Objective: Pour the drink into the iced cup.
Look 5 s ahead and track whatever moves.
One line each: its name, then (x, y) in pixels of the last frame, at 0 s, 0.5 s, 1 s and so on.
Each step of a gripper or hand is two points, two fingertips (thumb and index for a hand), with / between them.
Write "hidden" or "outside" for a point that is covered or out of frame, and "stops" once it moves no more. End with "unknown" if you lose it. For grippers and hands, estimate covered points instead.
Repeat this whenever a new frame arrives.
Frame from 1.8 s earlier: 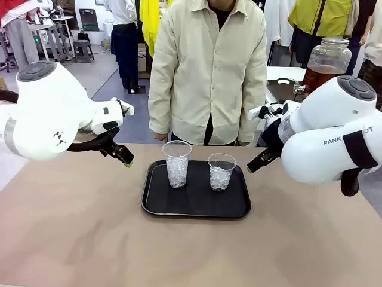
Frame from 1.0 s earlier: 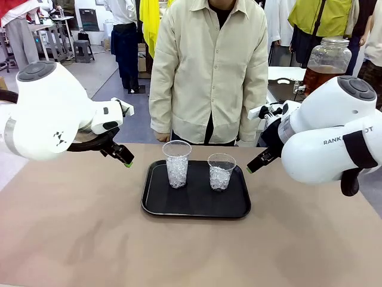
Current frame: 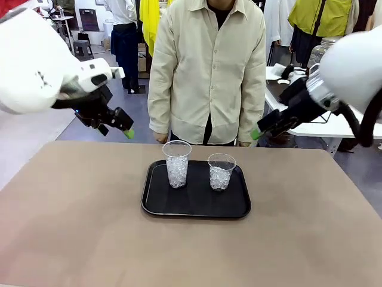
hand on the left: (165, 143)/(161, 144) (163, 144)/(159, 145) (161, 144)/(156, 146) (155, 144)/(151, 146) (150, 145)/(146, 147) (150, 145)/(145, 148) (150, 145)/(146, 148) (154, 145)/(150, 147) (161, 144)/(157, 146) (167, 143)/(163, 144) (168, 143)/(164, 143)
hand on the right: (238, 146)/(242, 147) (235, 146)/(240, 147) (233, 145)/(238, 146) (226, 145)/(231, 146) (221, 146)/(226, 147) (219, 146)/(224, 147) (220, 146)/(225, 147) (223, 145)/(229, 146) (242, 134)/(247, 137) (256, 125)/(260, 131) (240, 132)/(236, 144)
robot's left gripper: (131, 134)/(108, 132) (131, 123)/(111, 136) (131, 124)/(113, 138) (131, 120)/(113, 136) (121, 97)/(109, 121) (126, 102)/(120, 129) (124, 103)/(121, 130) stops
robot's right gripper: (271, 135)/(252, 134) (269, 133)/(258, 119) (268, 137)/(257, 122) (268, 137)/(257, 121) (275, 126)/(269, 99) (275, 130)/(277, 100) (271, 131)/(273, 102) stops

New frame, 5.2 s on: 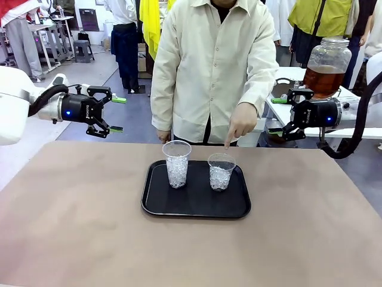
hand on the right: (233, 135)/(226, 149) (232, 137)/(226, 151) (232, 139)/(226, 153) (233, 139)/(227, 154) (231, 139)/(224, 154) (232, 140)/(226, 154) (232, 140)/(226, 155) (230, 141)/(224, 155) (229, 141)/(223, 156) (227, 142)/(221, 156) (230, 141)/(224, 154)
robot's right gripper: (269, 130)/(271, 102) (269, 130)/(271, 102) (268, 131)/(272, 108) (267, 137)/(271, 125) (267, 138)/(271, 126) (262, 140)/(266, 143) (256, 151)/(262, 160) (256, 151)/(262, 160) (245, 158)/(249, 172) (239, 161)/(242, 176) (235, 163)/(238, 178)

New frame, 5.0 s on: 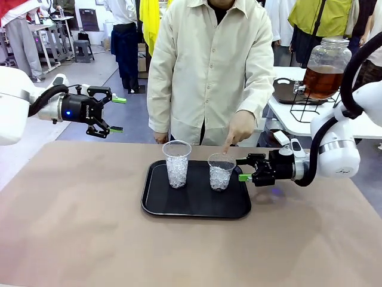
short clear plastic cup with ice: (221, 172) (221, 172) (221, 172) (219, 172) (217, 171) (215, 171) (215, 166) (225, 136) (230, 121) (230, 119) (231, 118)
hand on the right: (230, 141)/(224, 154) (244, 120)/(247, 115) (240, 145)/(244, 146) (238, 145)/(242, 146) (238, 145)/(243, 146) (238, 145)/(243, 146) (238, 145)/(243, 146) (238, 145)/(243, 146) (236, 135)/(238, 135) (233, 117)/(230, 115) (229, 99)/(222, 95)
robot's right gripper: (235, 163)/(238, 178) (230, 163)/(233, 177) (225, 164)/(228, 178) (219, 165)/(223, 179) (213, 164)/(215, 177) (208, 165)/(210, 176) (207, 163)/(209, 171) (218, 127)/(220, 134) (221, 111)/(223, 117) stops

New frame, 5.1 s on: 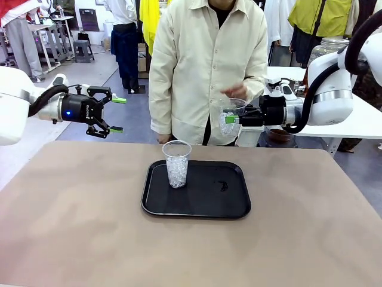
short clear plastic cup with ice: (231, 117) (231, 117) (230, 117) (231, 117) (232, 118) (232, 118) (230, 117) (229, 117) (227, 116) (230, 111) (239, 108)
hand on the left: (169, 143)/(165, 144) (169, 143)/(164, 144) (168, 142)/(164, 143) (167, 143)/(163, 144) (167, 143)/(163, 144) (167, 143)/(162, 144) (167, 143)/(162, 144) (167, 143)/(162, 145) (165, 144)/(161, 145) (164, 145)/(160, 147) (218, 133)/(216, 138)
hand on the right: (229, 96)/(221, 91) (227, 98)/(218, 100) (224, 100)/(215, 108) (225, 101)/(216, 108) (226, 101)/(217, 108) (227, 101)/(217, 108) (227, 100)/(217, 108) (226, 99)/(216, 108) (224, 99)/(217, 107) (222, 98)/(235, 101) (230, 100)/(249, 101)
robot's right gripper: (223, 113)/(225, 118) (223, 113)/(225, 118) (223, 113)/(225, 118) (223, 113)/(225, 118) (223, 113)/(225, 118) (230, 112)/(233, 119) (248, 129)/(252, 140) (257, 146)/(263, 160) stops

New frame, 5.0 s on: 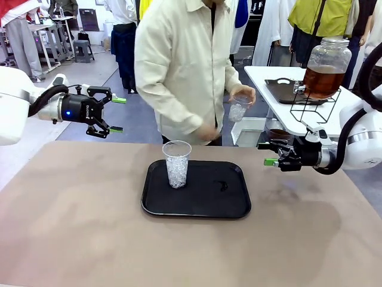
short clear plastic cup with ice: (239, 108) (259, 94) (276, 98) (286, 103) stops
hand on the left: (218, 133)/(216, 138) (263, 97)/(263, 101) (291, 80)/(292, 84) (300, 79)/(301, 82) (302, 80)/(303, 82) (303, 80)/(304, 82) (306, 80)/(307, 84) (306, 80)/(307, 84) (306, 80)/(307, 84) (305, 80)/(306, 83) (302, 79)/(304, 82)
hand on the right: (230, 100)/(249, 101) (250, 90)/(263, 86) (269, 96)/(282, 90) (280, 101)/(291, 93) stops

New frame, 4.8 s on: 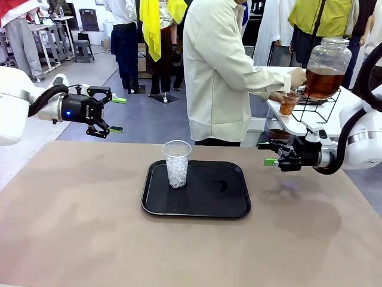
short clear plastic cup with ice: (289, 103) (284, 100) (269, 87) (283, 74) (289, 78) stops
hand on the left: (303, 80)/(305, 82) (295, 84)/(297, 88) (270, 114)/(269, 120) (238, 145)/(234, 148) (223, 148)/(218, 152) (218, 148)/(213, 152) outside outside outside outside (170, 125)/(169, 133)
hand on the right: (283, 102)/(293, 94) (278, 98)/(289, 92) (265, 84)/(276, 81) (283, 72)/(289, 66) (291, 77)/(295, 73) (289, 81)/(294, 77) (250, 108)/(255, 103) (244, 121)/(247, 120) (240, 130)/(243, 131) (237, 137)/(241, 138) (234, 144)/(239, 145)

